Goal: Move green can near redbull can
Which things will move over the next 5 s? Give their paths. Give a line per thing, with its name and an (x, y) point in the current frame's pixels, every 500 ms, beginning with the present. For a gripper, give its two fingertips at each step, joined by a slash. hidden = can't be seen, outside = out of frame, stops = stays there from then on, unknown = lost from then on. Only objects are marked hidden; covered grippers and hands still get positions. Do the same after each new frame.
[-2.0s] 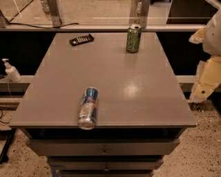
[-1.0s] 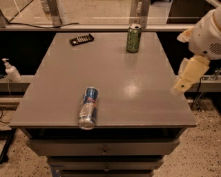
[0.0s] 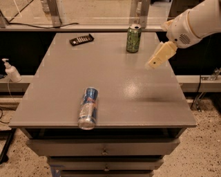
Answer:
green can: (134, 38) (134, 38) (134, 38) (134, 38) (134, 38) (133, 38) (131, 38) (131, 40) (131, 42) (131, 44) (131, 47)
robot gripper: (146, 67)/(162, 27) (138, 65)/(157, 32) (129, 62)/(153, 37) (125, 57)/(151, 35) (121, 52)/(145, 33) (118, 48)/(136, 32) (118, 42)/(127, 32) (119, 43)/(125, 36) (119, 45)/(124, 38) (119, 48)/(123, 41) (118, 51)/(123, 43)

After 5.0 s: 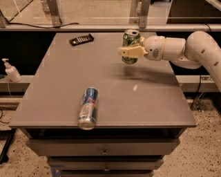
green can: (131, 47) (127, 51) (123, 56) (120, 63) (118, 74) (115, 82) (113, 88) (113, 89) stops
robot gripper: (118, 51)/(123, 43) (114, 56)/(118, 48) (109, 62)/(114, 52) (106, 70)/(110, 59) (104, 82)/(108, 69) (102, 91)/(106, 77) (100, 97)/(104, 82) (101, 101)/(105, 82) (104, 108)/(108, 78) (106, 115)/(110, 73) (104, 117)/(108, 72)

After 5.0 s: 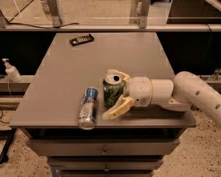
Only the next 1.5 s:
robot gripper: (104, 117)/(108, 72) (99, 116)/(104, 71) (101, 114)/(107, 70) (119, 105)/(125, 60)

